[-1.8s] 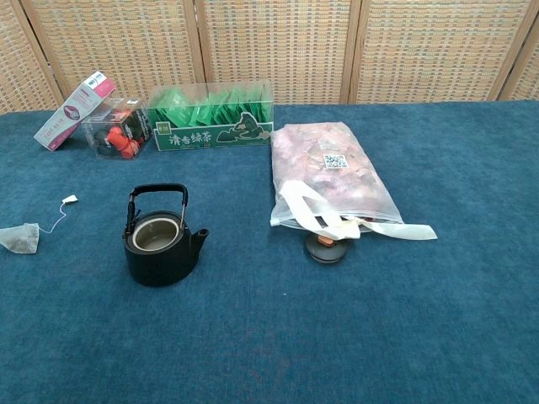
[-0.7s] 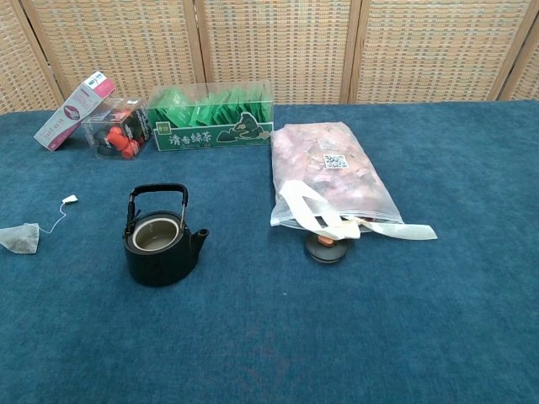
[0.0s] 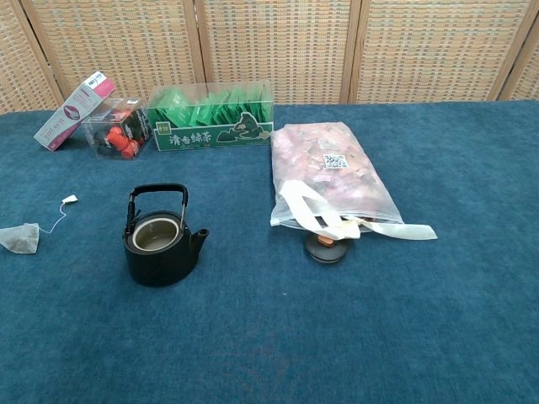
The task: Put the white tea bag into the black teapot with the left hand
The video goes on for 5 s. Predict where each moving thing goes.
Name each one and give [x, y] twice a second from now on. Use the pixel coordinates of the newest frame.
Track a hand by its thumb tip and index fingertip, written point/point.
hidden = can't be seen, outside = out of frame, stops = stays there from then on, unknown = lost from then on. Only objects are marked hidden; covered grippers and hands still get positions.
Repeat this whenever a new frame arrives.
white tea bag: [22, 237] [22, 237] [22, 237] [22, 237] [22, 237] [22, 237] [22, 237] [22, 237] [22, 237] [22, 237] [79, 215]
left robot hand: outside outside [25, 174]/[40, 162] [43, 190]/[53, 178] [56, 202]/[63, 186] [68, 207]/[73, 192] [71, 208]/[74, 197] [69, 207]/[69, 201] [64, 206]/[62, 203] [68, 178]/[67, 174] [77, 137]/[77, 132]

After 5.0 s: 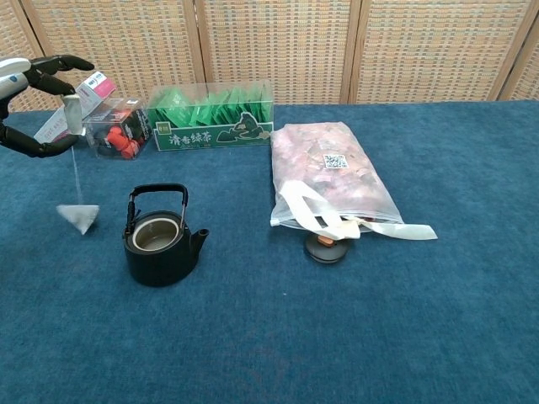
white tea bag: [79, 215] [67, 215] [111, 218] [139, 224] [156, 231] [157, 235] stops
left robot hand: [77, 137]/[77, 132] [82, 112]/[82, 107] [101, 100]/[100, 94] [107, 116]/[107, 111] [98, 144]/[98, 139] [58, 201]/[60, 197] [29, 243]/[69, 213] [16, 229]/[69, 189] [28, 220]/[92, 188] [67, 237]/[130, 217] [99, 249]/[159, 237]

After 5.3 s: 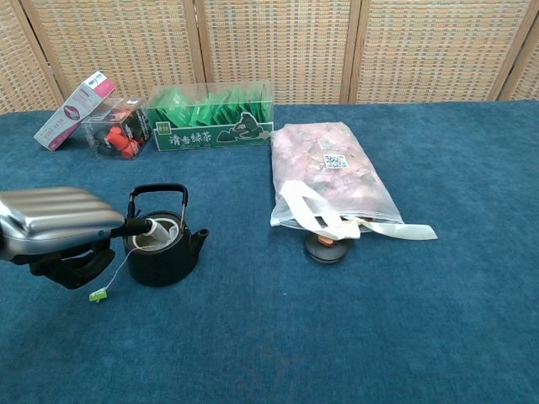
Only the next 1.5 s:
left robot hand: [113, 252]/[168, 241] [120, 246]/[178, 233] [66, 193]/[125, 173] outside

